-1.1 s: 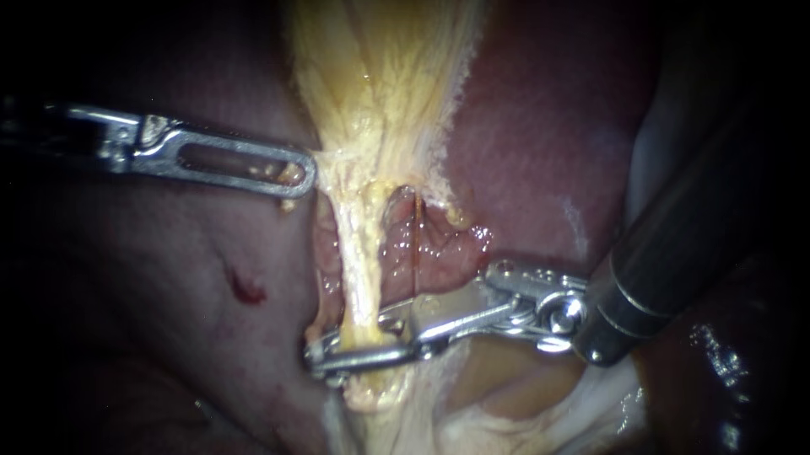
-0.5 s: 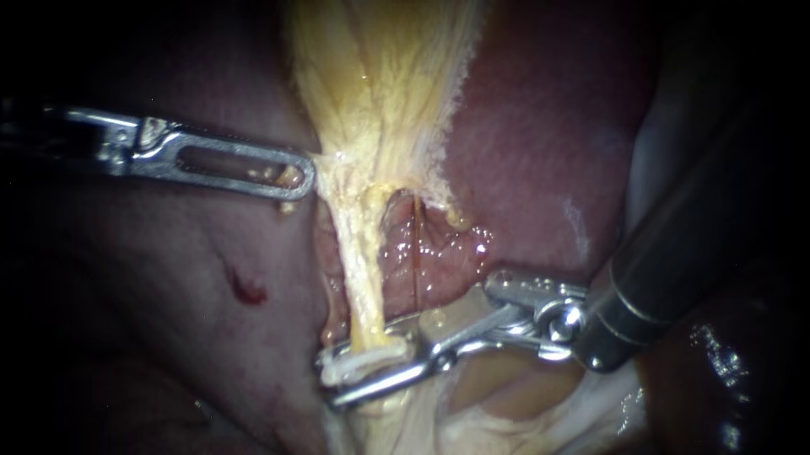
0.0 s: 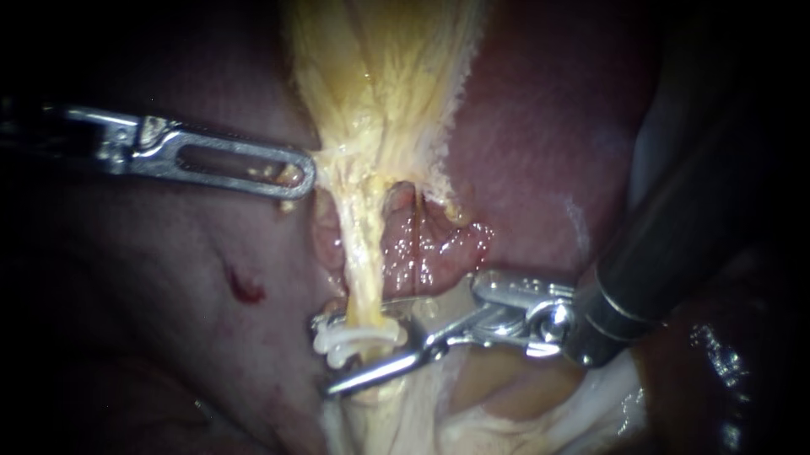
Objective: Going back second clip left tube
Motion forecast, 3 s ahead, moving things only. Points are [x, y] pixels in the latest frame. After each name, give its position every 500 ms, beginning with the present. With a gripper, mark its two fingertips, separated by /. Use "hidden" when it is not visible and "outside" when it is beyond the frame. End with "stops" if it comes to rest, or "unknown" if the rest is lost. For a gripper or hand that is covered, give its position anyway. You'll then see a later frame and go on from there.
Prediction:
white surgical clip: [358, 337] [356, 317] [356, 314] [356, 314] [361, 316] [371, 316] [373, 315]
white surgical clip: [363, 353] [363, 336] [363, 332] [363, 332] [368, 334] [376, 336] [377, 335]
pale yellow tube (cystic duct): [364, 283] [366, 277] [366, 276] [366, 276] [374, 277] [389, 279] [394, 278]
left gripper: [314, 174]/[310, 179] [312, 177]/[308, 182] [311, 177]/[307, 182] [310, 177]/[306, 182] [336, 190]/[332, 195] [376, 208]/[373, 213] [381, 205]/[377, 210]
right gripper: [313, 322]/[325, 392] [335, 281]/[341, 353] [396, 253]/[401, 328] [468, 229]/[473, 306] [496, 220]/[502, 299] stops

